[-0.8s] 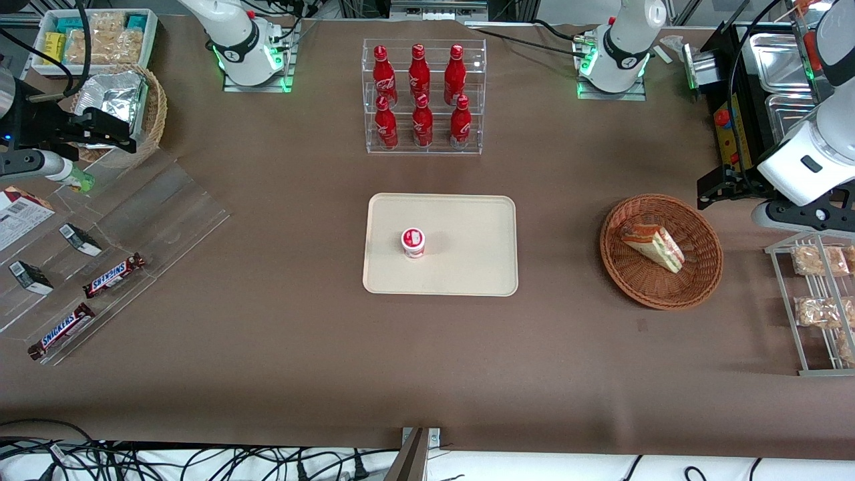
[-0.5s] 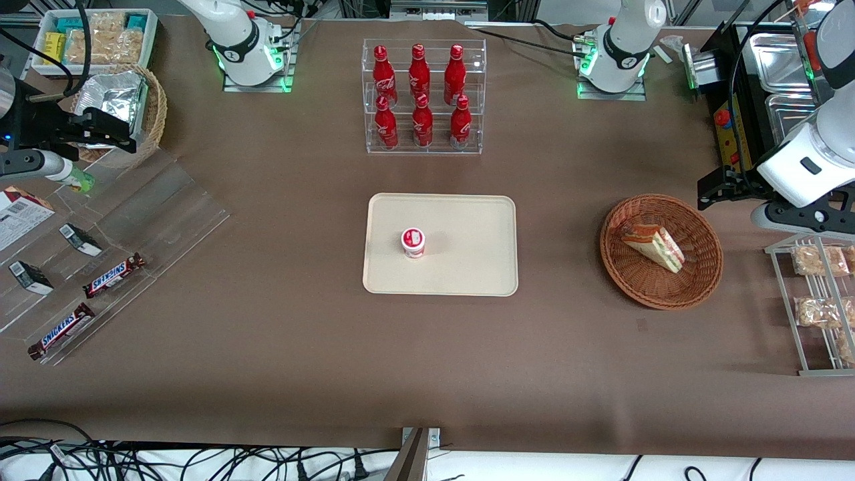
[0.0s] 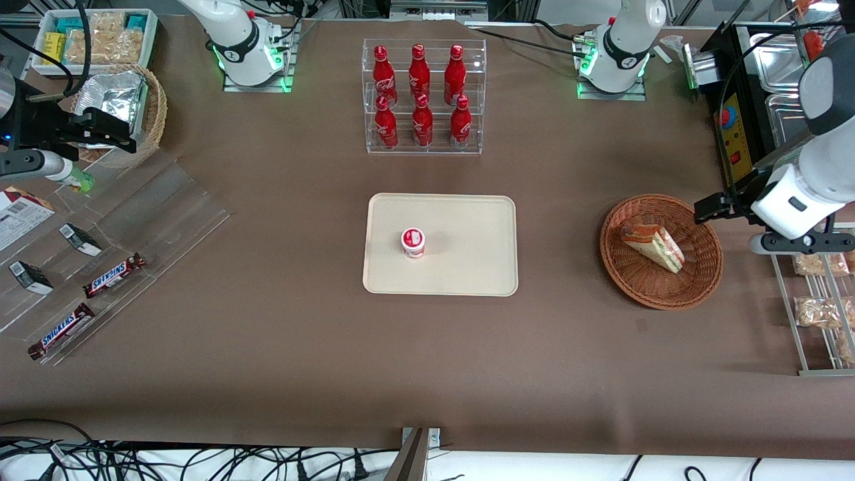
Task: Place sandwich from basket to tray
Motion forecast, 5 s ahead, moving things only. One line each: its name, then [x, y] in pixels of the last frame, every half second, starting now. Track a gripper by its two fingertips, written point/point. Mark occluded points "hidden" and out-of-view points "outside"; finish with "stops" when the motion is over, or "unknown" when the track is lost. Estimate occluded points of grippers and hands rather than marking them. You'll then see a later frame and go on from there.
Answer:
wrapped triangular sandwich: [655, 247] [655, 247] [655, 247] [655, 247] [655, 247] [656, 248] [664, 249] [671, 251] [620, 245] [541, 240] [487, 237]
gripper: [697, 221]/[746, 220] [672, 239]/[708, 219] [656, 248]/[681, 222] [644, 256]/[667, 231] [645, 258]/[665, 234] [648, 251]/[657, 242] [659, 248]/[665, 242] [680, 246]/[688, 242] [616, 241]/[625, 239] [527, 232]/[536, 233] [482, 226]/[490, 227]

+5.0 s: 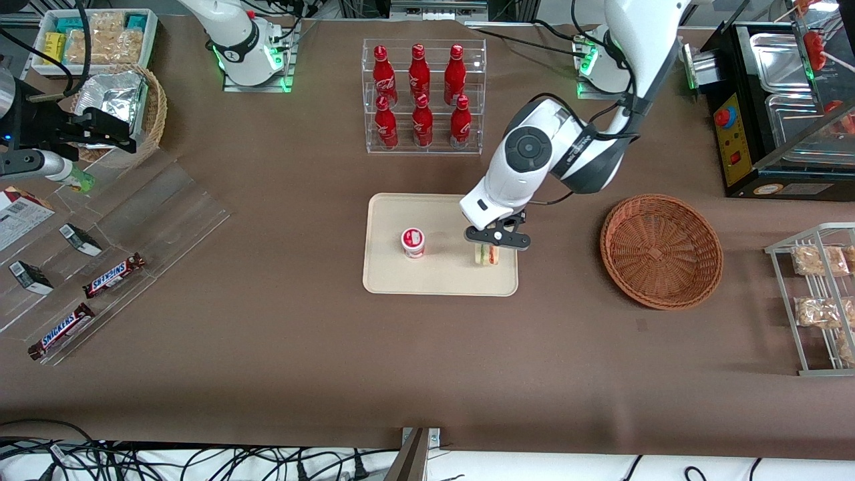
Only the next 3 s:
gripper: [483, 226]/[491, 228] [480, 229]/[487, 229] [473, 230]/[488, 231] [482, 246]/[522, 242] [558, 252]/[603, 238] [610, 242]/[655, 223] [683, 229]/[734, 221]

